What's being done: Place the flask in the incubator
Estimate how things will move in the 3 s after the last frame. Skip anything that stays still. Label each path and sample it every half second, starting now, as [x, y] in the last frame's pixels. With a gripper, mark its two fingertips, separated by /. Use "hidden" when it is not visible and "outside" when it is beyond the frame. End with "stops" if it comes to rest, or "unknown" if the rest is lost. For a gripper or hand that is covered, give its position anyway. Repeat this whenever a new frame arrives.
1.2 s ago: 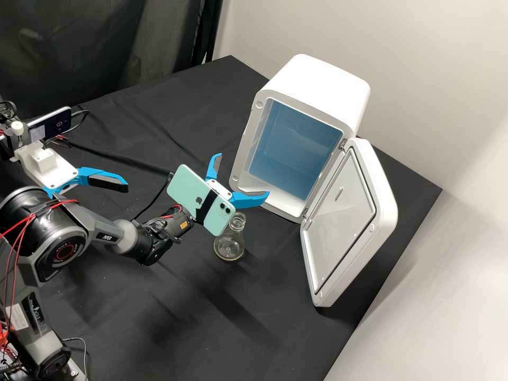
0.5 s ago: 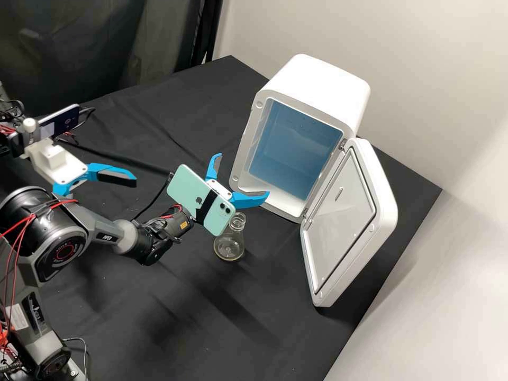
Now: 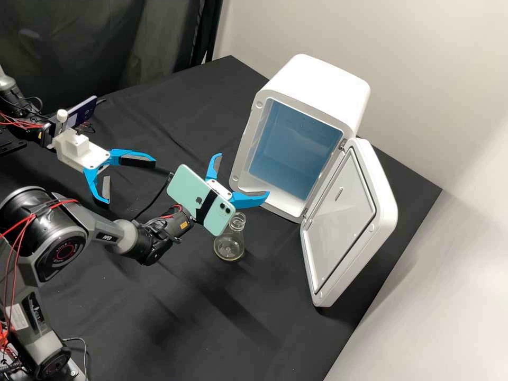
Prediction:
robot's left gripper: [104, 200]/[149, 162] [89, 211]/[141, 175] [69, 236]/[124, 202] [87, 225]/[134, 191] [119, 213]/[154, 177] [128, 219]/[164, 182] [137, 226]/[171, 189]

